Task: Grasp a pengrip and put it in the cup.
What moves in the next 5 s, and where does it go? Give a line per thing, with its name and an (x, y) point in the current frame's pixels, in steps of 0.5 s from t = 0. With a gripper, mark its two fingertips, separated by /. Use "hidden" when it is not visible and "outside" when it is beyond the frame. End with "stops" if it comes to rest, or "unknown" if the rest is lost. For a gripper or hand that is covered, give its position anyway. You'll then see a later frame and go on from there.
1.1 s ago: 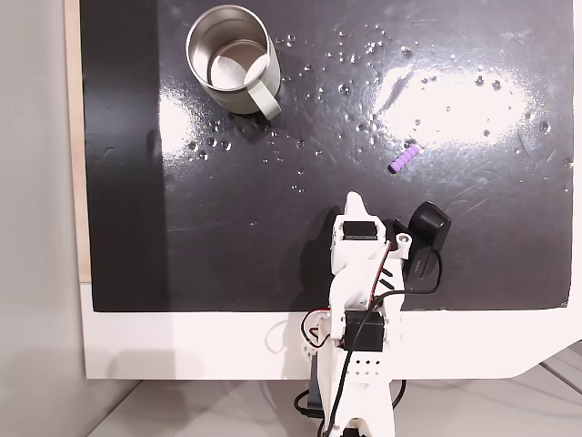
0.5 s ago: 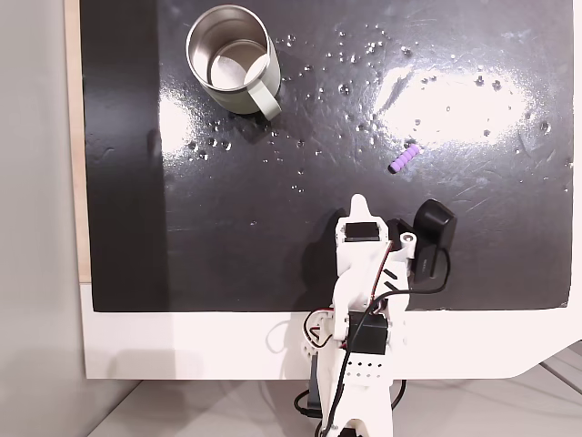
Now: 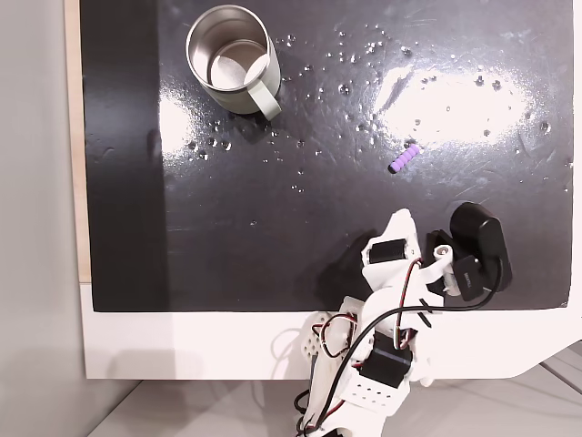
gripper: (409, 222)/(409, 222) (427, 224)/(423, 214) (429, 194)/(411, 168) (429, 177)/(412, 149) (421, 176)/(409, 155) (415, 174)/(409, 163) (416, 169)/(416, 168) (397, 151)/(396, 150) (337, 120)/(337, 119) (270, 75)/(270, 74) (219, 65)/(219, 64)

